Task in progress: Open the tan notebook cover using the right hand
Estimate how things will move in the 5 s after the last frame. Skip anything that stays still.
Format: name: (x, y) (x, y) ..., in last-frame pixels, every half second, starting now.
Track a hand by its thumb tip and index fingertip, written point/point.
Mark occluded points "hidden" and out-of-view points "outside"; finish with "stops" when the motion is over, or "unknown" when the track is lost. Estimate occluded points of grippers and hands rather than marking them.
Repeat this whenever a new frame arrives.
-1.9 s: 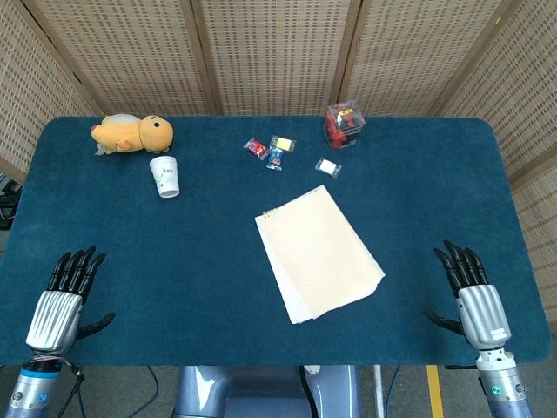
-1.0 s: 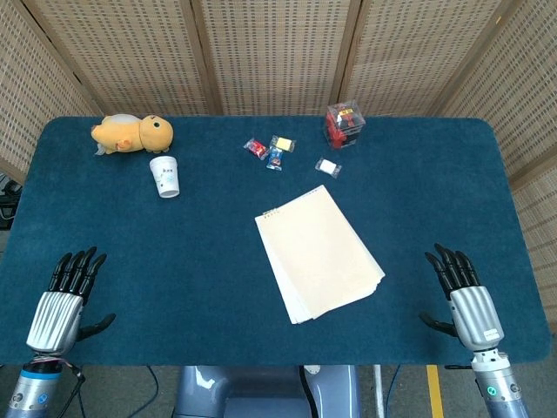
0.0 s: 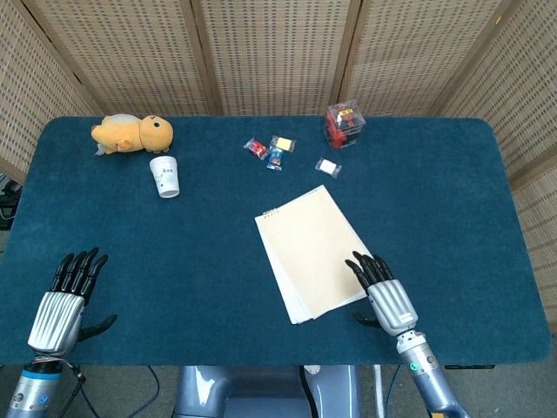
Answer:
tan-covered notebook: (319, 254) (319, 254) (319, 254) (318, 253) (314, 247) (311, 243) (308, 238) (306, 235) (305, 234) (303, 230) (301, 228)
right hand: (352, 313)/(346, 260) (352, 307)/(341, 256) (344, 305)/(335, 257) (343, 303)/(335, 257) (337, 294)/(327, 254) (331, 289)/(321, 248) (324, 282)/(318, 238) (321, 274)/(316, 225) (318, 273)/(311, 218) (315, 259)/(305, 207) (314, 258)/(305, 230)

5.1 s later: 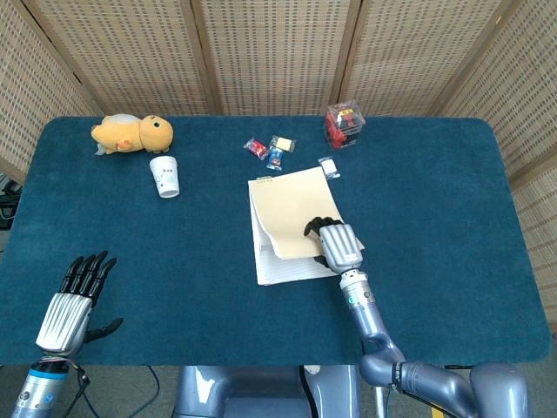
tan-covered notebook: (300, 227) (298, 228) (305, 246) (325, 269) (340, 290) (351, 306) (356, 312) (353, 311) (342, 308) (333, 298) (322, 284)
right hand: (314, 258)/(305, 234) (312, 243)/(305, 237) (323, 262)/(315, 256) (347, 293)/(338, 283) (366, 321)/(356, 308) (378, 341)/(367, 326) (382, 347)/(371, 330) (369, 327)/(358, 312) (339, 292)/(329, 281) (319, 250)/(310, 241) (304, 214)/(296, 204)

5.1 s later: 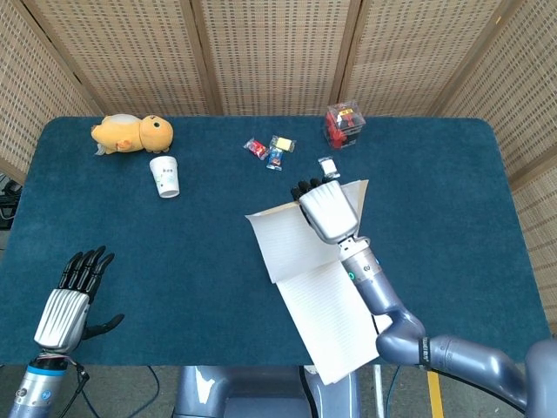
tan-covered notebook: (320, 280) (312, 276) (307, 274) (307, 274) (311, 279) (310, 280) (306, 280) (303, 277) (303, 272) stops
right hand: (301, 207)/(294, 198) (278, 199)/(271, 190) (265, 201)/(258, 192) (268, 221)/(243, 167) (257, 227)/(235, 171) (249, 231)/(226, 177) (241, 229)/(217, 175) (238, 222)/(213, 167) (232, 219)/(202, 163) (239, 222)/(209, 167) (298, 239)/(276, 183)

